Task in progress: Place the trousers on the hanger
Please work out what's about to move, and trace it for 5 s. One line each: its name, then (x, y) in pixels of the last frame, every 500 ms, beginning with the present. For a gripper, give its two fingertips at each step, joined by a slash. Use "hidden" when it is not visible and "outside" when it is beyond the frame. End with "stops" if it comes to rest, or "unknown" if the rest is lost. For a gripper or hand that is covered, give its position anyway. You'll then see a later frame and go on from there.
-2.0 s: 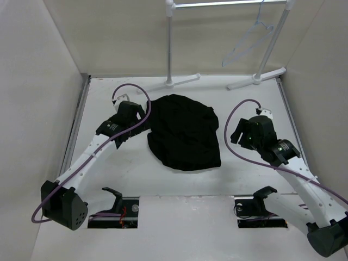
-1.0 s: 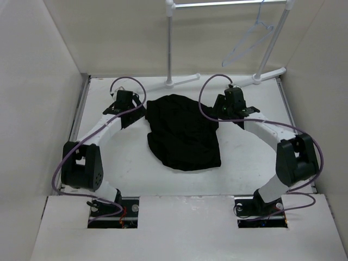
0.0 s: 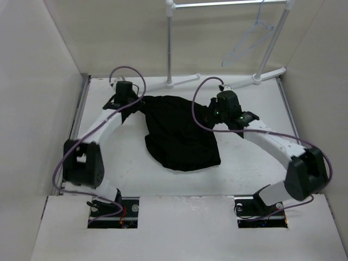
black trousers: (181, 133) (178, 134) (178, 134) (187, 133) (206, 132) (206, 141) (194, 130) (182, 138) (182, 146) stops
robot's left gripper: (141, 105)/(143, 103) (128, 70)/(136, 64) (125, 117)/(138, 108) (122, 124)/(135, 114) (144, 115)/(158, 106) (180, 114)/(190, 110) (155, 80)/(157, 79) (120, 96)/(137, 91) (96, 135)/(105, 123) (125, 158)/(133, 151) (122, 156)/(124, 155)
robot's right gripper: (202, 115)/(202, 115) (209, 96)/(215, 97) (197, 127)/(204, 128) (199, 121)/(199, 121) (263, 125)/(263, 125) (260, 134)/(260, 134) (258, 129)/(258, 129) (257, 124)/(257, 124) (261, 130)/(261, 130) (255, 135)/(255, 135) (252, 135)/(252, 135)

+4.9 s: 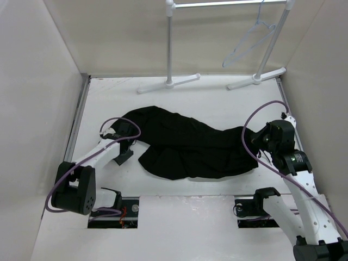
black trousers: (182, 146) (180, 142) (179, 139) (187, 130) (184, 129) (184, 129) (174, 129) (171, 130) (167, 128) stops
robot's left gripper: (122, 162)/(125, 159) (101, 117)/(102, 116) (96, 104)/(106, 94) (133, 155)/(145, 148) (156, 158)/(166, 153) (164, 152)/(166, 151) (108, 135)/(109, 134) (100, 148)/(101, 146) (92, 142)/(93, 140) (79, 130)/(80, 129) (61, 131)/(62, 130)
robot's right gripper: (252, 135)/(252, 135) (252, 135)/(252, 135) (253, 121)/(253, 121) (264, 90)/(267, 93) (258, 117)/(258, 118) (256, 128)/(262, 135) (258, 133)/(263, 139) (252, 141)/(256, 146) (241, 139)/(243, 140) (261, 123)/(261, 123) (281, 128)/(281, 128)

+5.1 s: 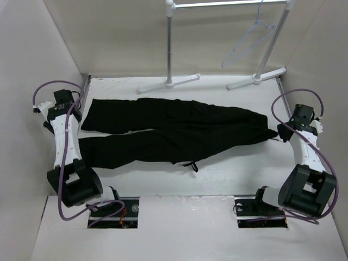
black trousers: (169, 131) (173, 139) (173, 139) (173, 139) (173, 139) (173, 138) (174, 135) (177, 130) stops
robot's left gripper: (61, 142)/(62, 140) (67, 126)/(77, 117) (102, 107)/(112, 101) (108, 104)/(113, 100) (108, 107)/(110, 105) (108, 106)/(109, 105) (106, 95)/(107, 94) (100, 105)/(106, 98) (103, 106)/(104, 105) (111, 109)/(116, 103) (111, 137)/(116, 130)
robot's right gripper: (280, 132)/(280, 132) (277, 139)/(280, 147) (270, 110)/(273, 114) (261, 116)/(267, 122) (264, 107)/(270, 113) (262, 113)/(263, 114) (264, 99)/(264, 99) (263, 101)/(268, 107) (274, 118)/(274, 119) (271, 132)/(275, 139) (269, 129)/(272, 135)

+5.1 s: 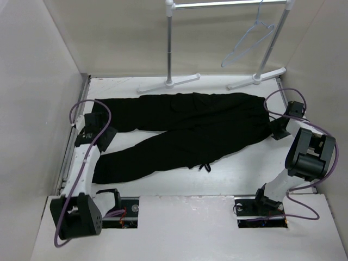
black trousers: (177, 130) (177, 130) (177, 129) (176, 127) (176, 126) (176, 126) (176, 126) (176, 126) (179, 124) (179, 119) (177, 112)
robot's left gripper: (108, 143)/(114, 134) (105, 174)/(109, 163) (106, 171)/(107, 168) (89, 137)/(89, 133) (88, 161)/(90, 150) (89, 158)/(90, 149) (90, 153)/(90, 151) (90, 148)/(90, 147) (83, 144)/(83, 142) (66, 128)/(67, 127) (78, 88)/(79, 87)
robot's right gripper: (269, 129)/(273, 136) (271, 133)/(274, 139) (273, 134)/(273, 134) (282, 140)/(282, 140) (254, 127)/(254, 127) (240, 135)/(245, 141) (263, 134)/(266, 143) (264, 135)/(267, 141) (270, 135)/(270, 135) (275, 142)/(275, 142) (272, 111)/(272, 111)

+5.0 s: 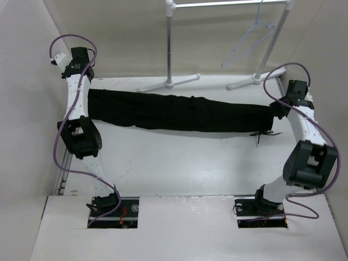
black trousers: (177, 113) (180, 110) (182, 110) (182, 110) (182, 110) (182, 110) (181, 111) (180, 111) (180, 112) (183, 114) (187, 117)
robot's left gripper: (78, 88)/(79, 87) (86, 87)/(87, 85) (90, 109)/(95, 101) (99, 120)/(102, 114) (95, 107)/(96, 105) (91, 96)/(92, 95) (87, 112)/(87, 111) (84, 120)/(90, 110) (86, 106)/(92, 96) (95, 107)/(96, 105) (83, 107)/(84, 104)
robot's right gripper: (272, 111)/(272, 111) (266, 101)/(267, 102) (267, 101)/(268, 102) (250, 117)/(255, 122) (248, 120)/(255, 129) (250, 118)/(259, 128) (256, 114)/(264, 125) (256, 120)/(262, 128) (259, 122)/(259, 123) (261, 126)/(262, 127) (272, 134)/(272, 135)

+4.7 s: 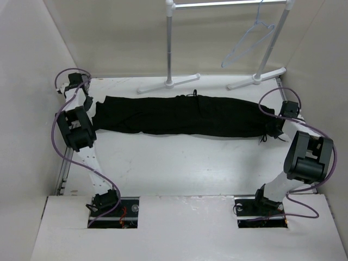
robot's left gripper: (88, 110)/(89, 108) (88, 101)/(92, 94) (101, 101)/(104, 96) (98, 109)/(103, 102) (101, 97)/(102, 96) (99, 87)/(100, 85) (93, 99)/(96, 91) (111, 115)/(114, 108) (100, 118)/(101, 115) (83, 132)/(83, 131) (104, 125)/(108, 115)

